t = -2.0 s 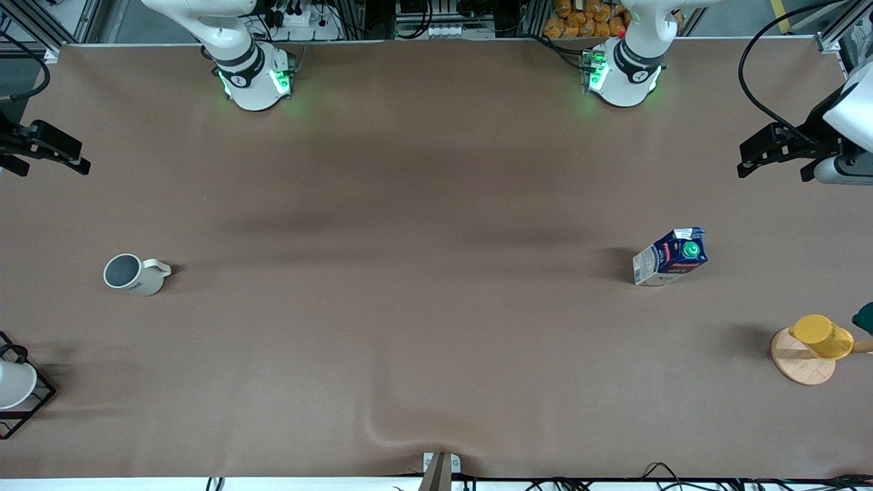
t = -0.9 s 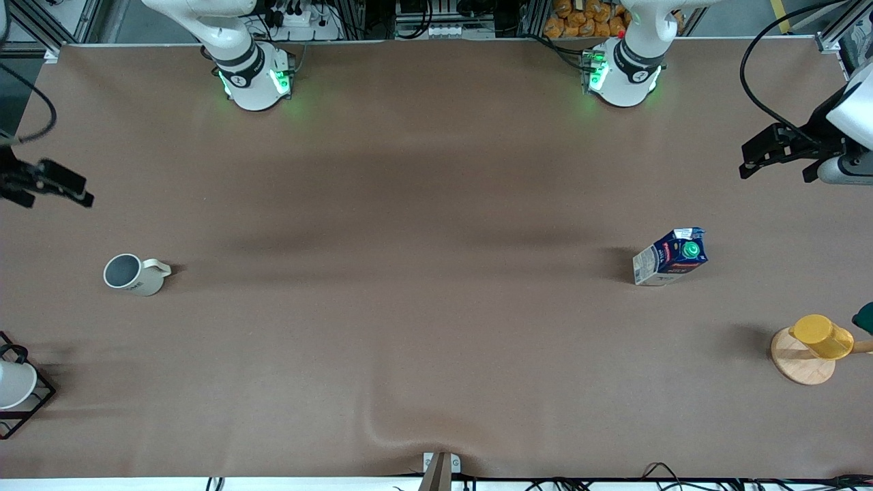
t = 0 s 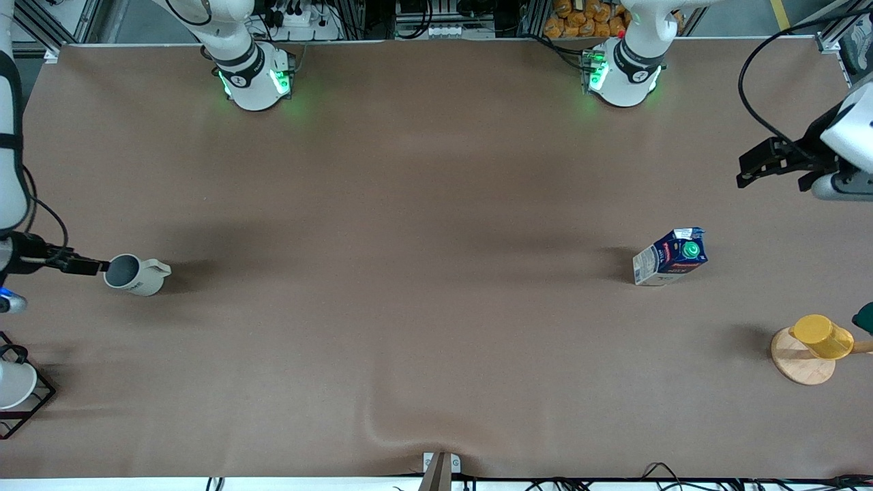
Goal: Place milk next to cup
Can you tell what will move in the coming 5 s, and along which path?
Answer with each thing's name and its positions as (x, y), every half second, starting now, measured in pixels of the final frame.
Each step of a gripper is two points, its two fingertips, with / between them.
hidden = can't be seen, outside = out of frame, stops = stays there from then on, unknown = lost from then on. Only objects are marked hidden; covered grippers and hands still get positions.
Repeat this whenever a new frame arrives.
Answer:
white mug: (135, 274) (135, 274) (135, 274) (137, 273) (159, 272) (209, 276) (308, 285) (393, 282) (433, 269) (453, 264) (454, 266)
blue and white milk carton: (670, 256) (670, 256) (670, 256) (670, 256) (670, 257) (672, 258) (684, 266) (691, 262) (688, 260) (685, 258) (666, 250)
robot's left gripper: (741, 184)/(798, 186) (716, 226)/(765, 227) (693, 244)/(737, 245) (678, 240)/(718, 240) (670, 248)/(707, 248) (674, 251)/(698, 251) (687, 259)/(709, 258) (697, 253)/(720, 253) (693, 254)/(716, 253) (688, 251)/(711, 250) (675, 242)/(698, 241)
robot's right gripper: (71, 252)/(105, 265) (112, 262)/(141, 279) (130, 258)/(158, 276) (143, 267)/(156, 275) (145, 275)/(147, 276) (211, 283)/(213, 285) (317, 296)/(318, 300) (408, 297)/(409, 301) (440, 277)/(440, 282) (451, 272)/(451, 283) (447, 257)/(446, 295)

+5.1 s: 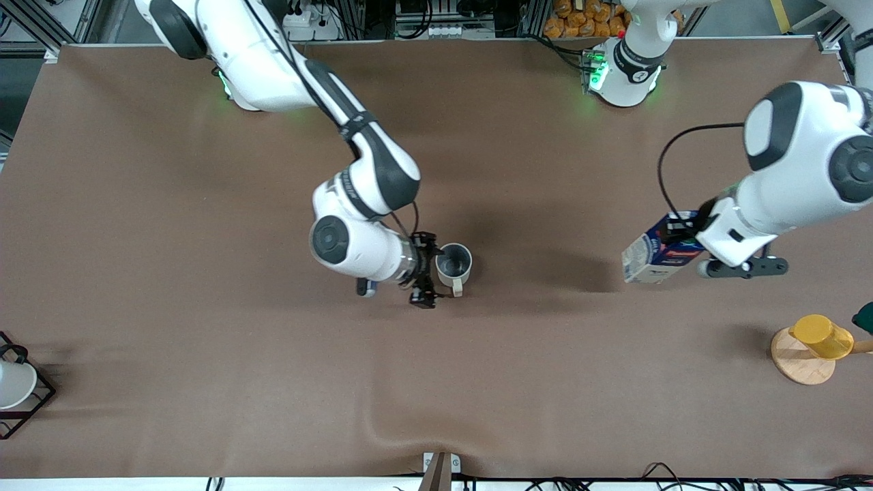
blue and white milk carton: (663, 248) (573, 233) (498, 213) (467, 197) (460, 201) (458, 215) (455, 225) (453, 230) stops
robot's left gripper: (665, 240)/(689, 239) (574, 218)/(596, 214) (483, 202)/(504, 197) (457, 179)/(479, 177) (461, 189)/(481, 188) (451, 204)/(475, 204) (451, 208)/(471, 208) (445, 216)/(466, 215) (441, 216)/(468, 214) (433, 220)/(473, 218) (484, 248)/(528, 240)
robot's right gripper: (441, 255)/(440, 295) (338, 256)/(350, 299) (206, 246)/(236, 278) (134, 235)/(173, 252) (100, 222)/(148, 222) (45, 209)/(99, 209) (38, 190)/(89, 201) (30, 183)/(82, 196) (48, 165)/(102, 173) (25, 156)/(83, 161) (20, 155)/(77, 160)

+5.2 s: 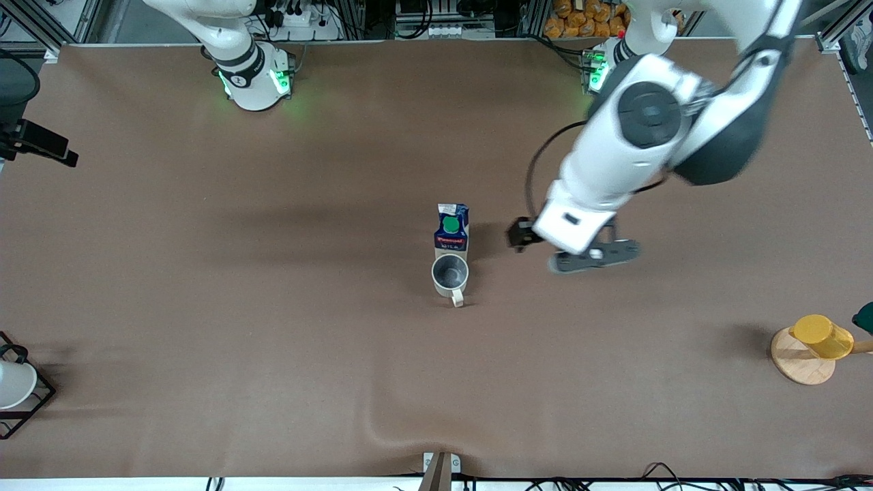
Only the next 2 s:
robot's left gripper: (523, 248)/(570, 240) (667, 247)/(720, 240) (734, 235)/(792, 232) (753, 201)/(810, 205) (755, 196)/(814, 200)

